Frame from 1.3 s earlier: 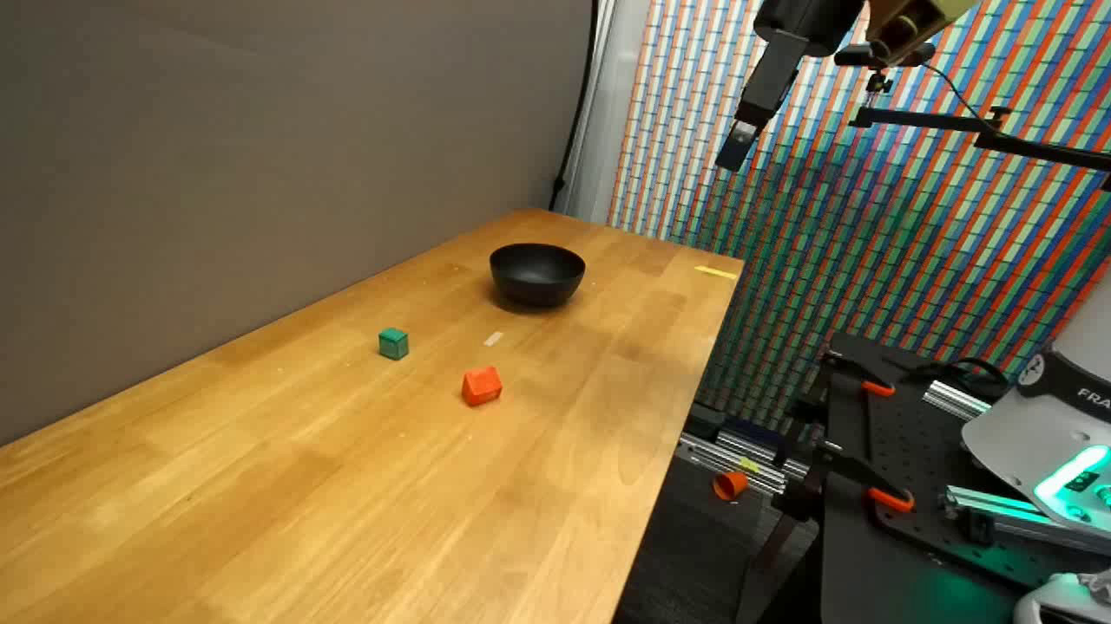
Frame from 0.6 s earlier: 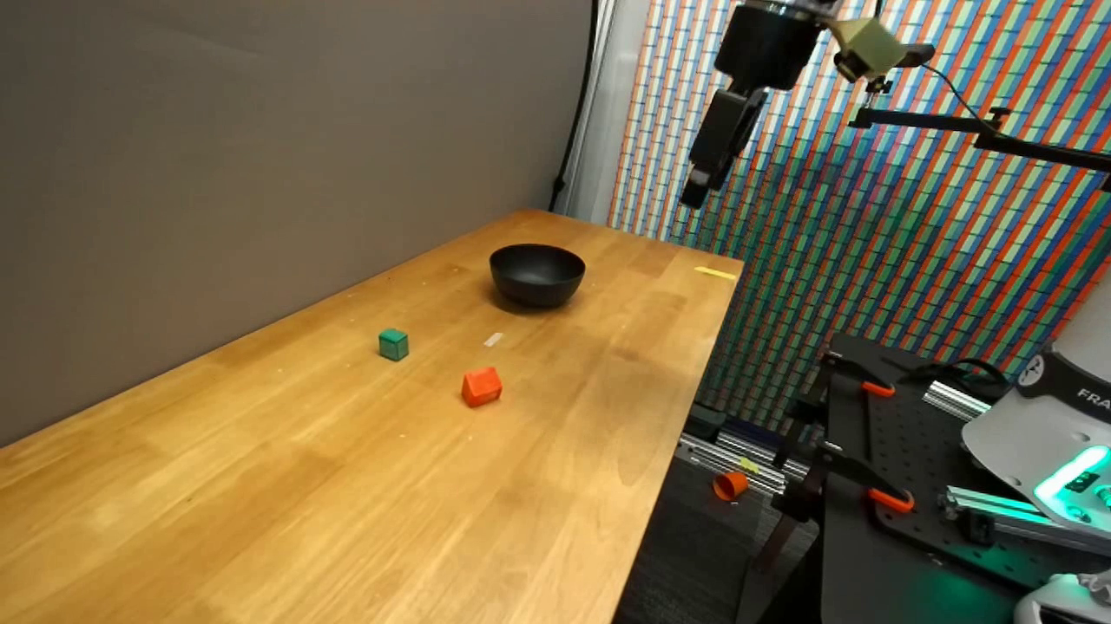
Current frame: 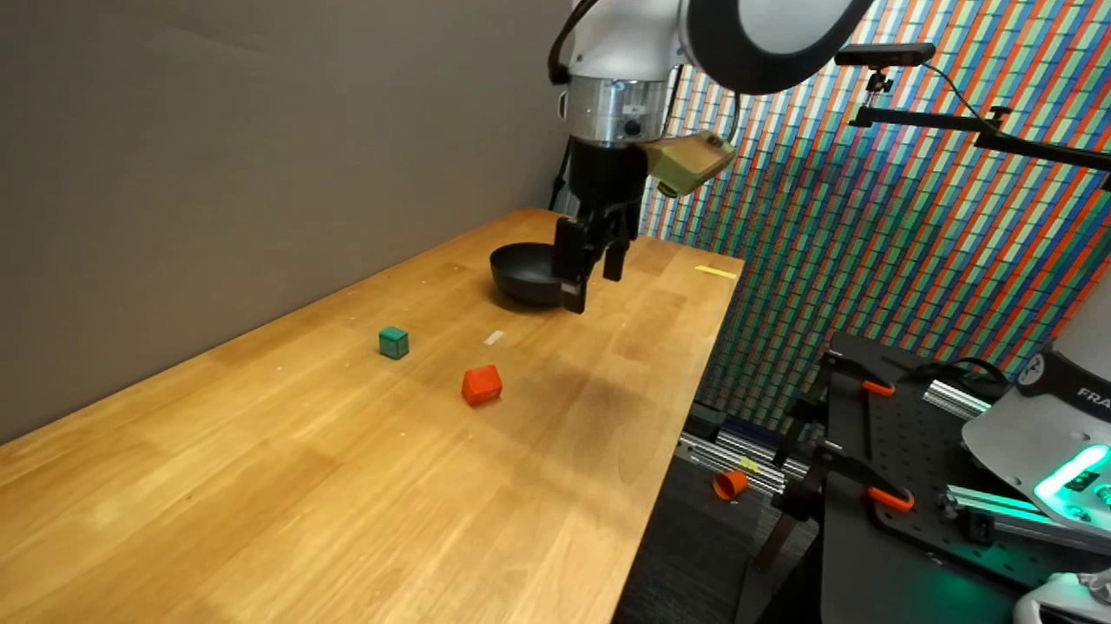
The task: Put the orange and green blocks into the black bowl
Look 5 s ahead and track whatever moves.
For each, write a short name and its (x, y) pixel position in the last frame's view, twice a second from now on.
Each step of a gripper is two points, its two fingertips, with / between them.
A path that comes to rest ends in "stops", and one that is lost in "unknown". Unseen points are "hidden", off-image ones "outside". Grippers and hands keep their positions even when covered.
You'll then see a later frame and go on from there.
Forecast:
orange block: (481, 385) (481, 385) (485, 380) (489, 375) (507, 288) (530, 223) (568, 269) (540, 284) stops
gripper: (612, 276)/(579, 306) (540, 342)/(498, 373) (508, 363)/(462, 393) (494, 375)/(469, 392) (512, 279)/(489, 293) (535, 204)/(515, 218) (557, 209)/(527, 227) (504, 265)/(461, 289) (468, 330)/(436, 367) (449, 350)/(429, 388) (432, 335)/(411, 371)

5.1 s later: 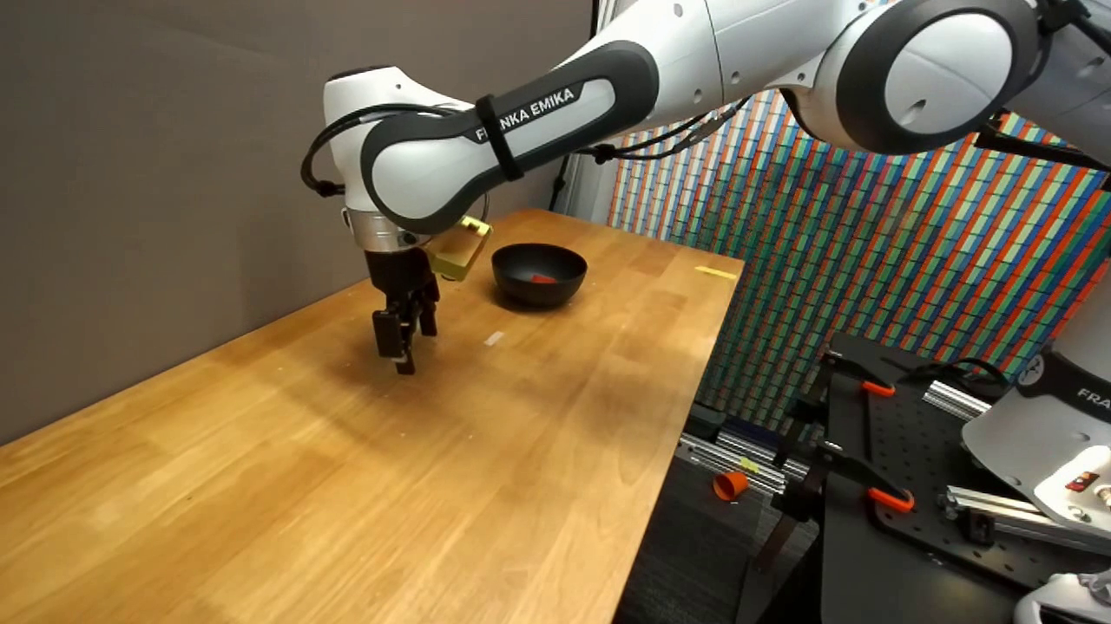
green block: hidden hidden (396, 343) (423, 304) (450, 264) (478, 230) (503, 221) (521, 245) (531, 283) stops
gripper: (430, 334)/(409, 371) (420, 342)/(401, 376) (408, 336)/(391, 370) (405, 332)/(399, 345) (442, 266)/(435, 278) (489, 230)/(480, 239) (514, 224)/(503, 231) (531, 215)/(509, 229) (522, 207)/(486, 226) (506, 185)/(469, 202) (500, 176)/(462, 192)

